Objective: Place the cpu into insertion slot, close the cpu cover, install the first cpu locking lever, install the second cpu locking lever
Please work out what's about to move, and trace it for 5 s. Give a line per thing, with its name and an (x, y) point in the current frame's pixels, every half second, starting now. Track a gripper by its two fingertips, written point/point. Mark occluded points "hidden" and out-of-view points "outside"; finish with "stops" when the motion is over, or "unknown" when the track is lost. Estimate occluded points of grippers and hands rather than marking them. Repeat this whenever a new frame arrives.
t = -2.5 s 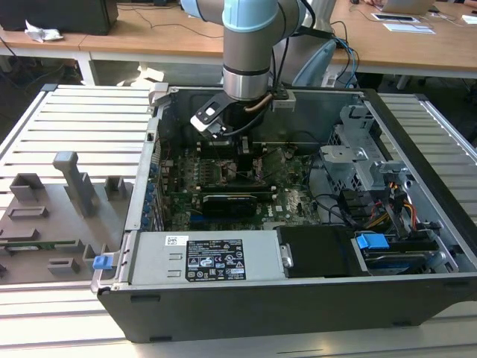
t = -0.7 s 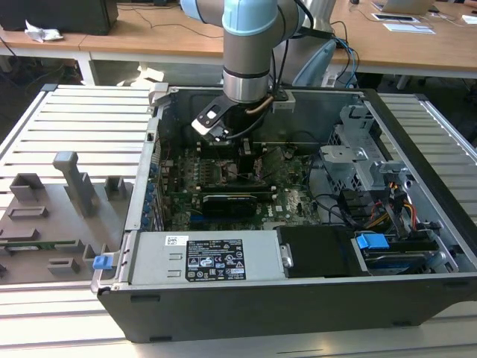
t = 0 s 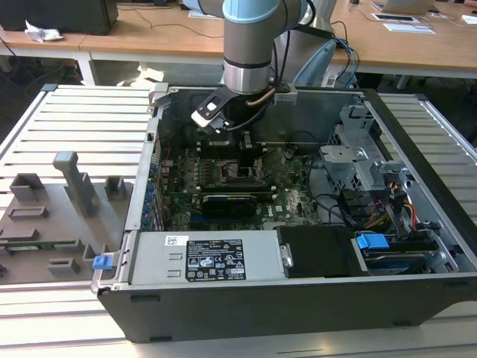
black robot gripper: (243, 175)/(242, 162) (240, 174)/(239, 164) (239, 173)/(239, 166) (243, 173)/(243, 167) (247, 171)/(246, 168) (248, 166)/(247, 163) (249, 160)/(248, 157) (250, 154)/(249, 151) (250, 150)/(250, 147) (251, 146)/(250, 143) (252, 143)/(251, 140)

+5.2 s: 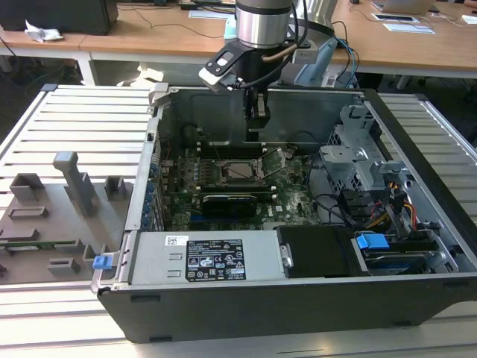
black robot gripper: (252, 141)/(251, 138) (252, 141)/(251, 138) (254, 141)/(254, 138) (267, 141)/(266, 138) (277, 141)/(276, 138) (286, 142)/(286, 139) (295, 142)/(294, 139) (304, 142)/(302, 139) (314, 142)/(313, 139) (321, 142)/(319, 139) (319, 142)/(317, 139)

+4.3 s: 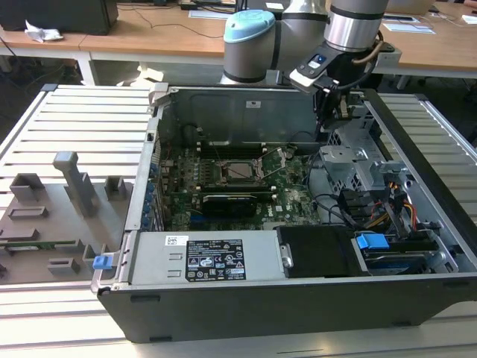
black robot gripper: (321, 142)/(320, 139) (320, 142)/(318, 139) (318, 142)/(316, 139) (315, 142)/(314, 139) (313, 143)/(311, 140) (311, 145)/(309, 142) (309, 148)/(308, 145) (308, 150)/(307, 147) (308, 151)/(306, 148) (307, 152)/(306, 149) (306, 156)/(304, 153)

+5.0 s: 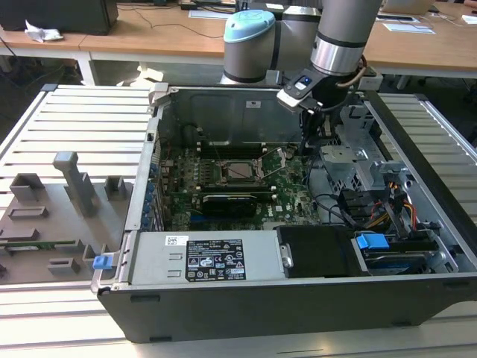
metal CPU socket cover: (271, 163) (271, 163) (271, 162) (270, 161) (268, 161) (267, 160) (265, 159) (264, 158) (263, 158) stops
black robot gripper: (306, 156)/(304, 153) (299, 159)/(297, 156) (293, 160)/(292, 157) (288, 160)/(287, 157) (286, 160)/(285, 157) (283, 160)/(282, 157) (280, 160)/(280, 157) (278, 160)/(277, 157) (275, 160)/(275, 157) (274, 160)/(273, 157) (270, 160)/(270, 157)

